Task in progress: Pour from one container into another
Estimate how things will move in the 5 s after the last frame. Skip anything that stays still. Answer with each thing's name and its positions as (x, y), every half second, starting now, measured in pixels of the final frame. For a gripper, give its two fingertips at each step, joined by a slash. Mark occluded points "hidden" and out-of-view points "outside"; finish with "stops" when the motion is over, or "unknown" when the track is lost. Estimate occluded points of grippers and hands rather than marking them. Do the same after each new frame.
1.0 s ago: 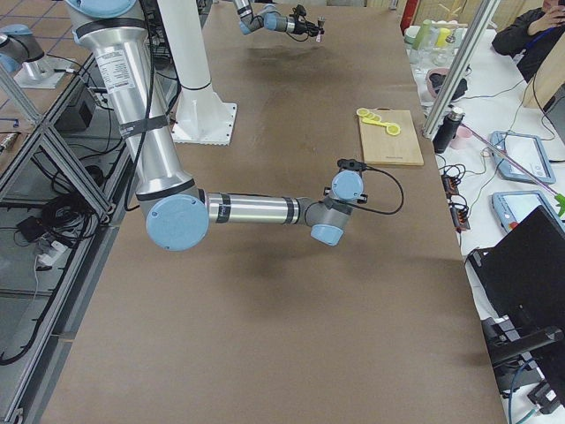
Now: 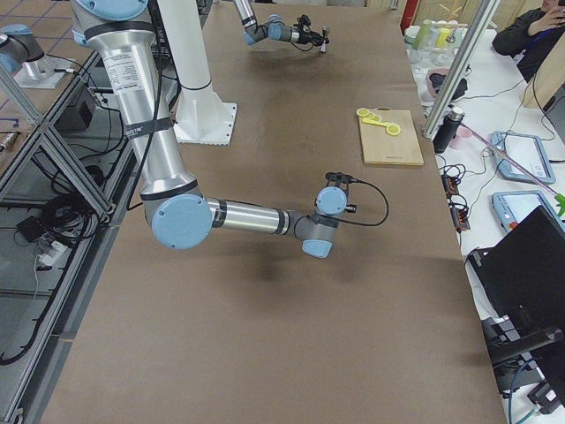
robot's left gripper: (329, 40)/(330, 42) (328, 40)/(330, 43) (325, 38)/(329, 45) (315, 39)/(317, 46) (304, 47)/(305, 53) (308, 57)/(304, 67) (328, 51)/(324, 60) (337, 22)/(334, 30) outside/(332, 7) outside outside
robot's right gripper: (331, 206)/(343, 208) (330, 208)/(343, 210) (329, 207)/(346, 210) (325, 206)/(349, 210) (326, 206)/(350, 210) (334, 207)/(358, 211) (344, 200)/(367, 209) (382, 205)/(401, 226) (402, 240)/(412, 267) (387, 252)/(388, 280) (355, 253)/(348, 280)

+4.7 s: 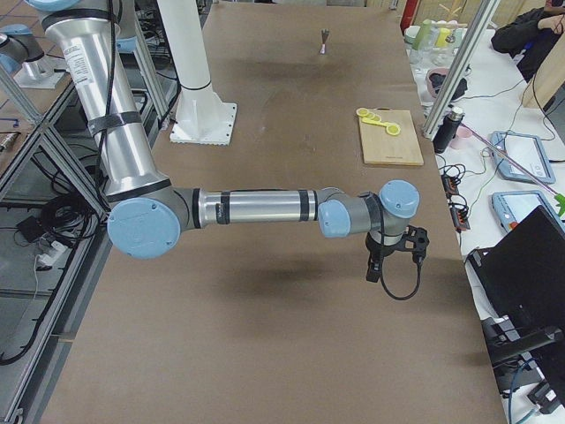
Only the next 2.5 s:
robot's left gripper: outside outside outside outside/(296, 1) outside/(293, 0) outside
robot's right gripper: (375, 251)/(371, 278) (343, 256)/(334, 283) (328, 267)/(318, 294) (323, 273)/(317, 301) stops

